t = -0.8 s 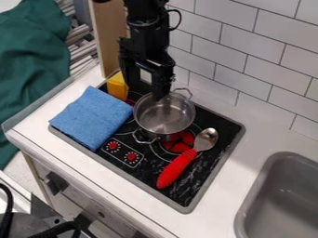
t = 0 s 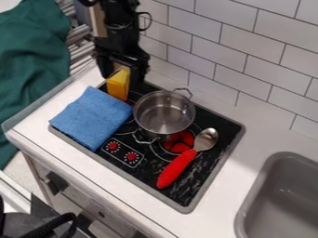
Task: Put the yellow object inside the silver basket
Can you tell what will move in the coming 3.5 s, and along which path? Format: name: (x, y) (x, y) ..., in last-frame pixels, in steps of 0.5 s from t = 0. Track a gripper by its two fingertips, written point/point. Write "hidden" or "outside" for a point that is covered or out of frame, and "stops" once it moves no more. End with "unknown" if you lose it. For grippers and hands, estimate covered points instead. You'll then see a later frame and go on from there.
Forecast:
yellow cheese wedge: (119, 84) (119, 84) (116, 84) (114, 80) (130, 89) (149, 103) (157, 118) (163, 122)
black robot gripper: (105, 77)/(135, 88) (99, 82)/(129, 91) (101, 86)/(125, 91) (107, 78)/(126, 82) (127, 82)/(144, 87) (150, 93)/(163, 99) (157, 101)/(175, 109) (155, 91)/(186, 103)

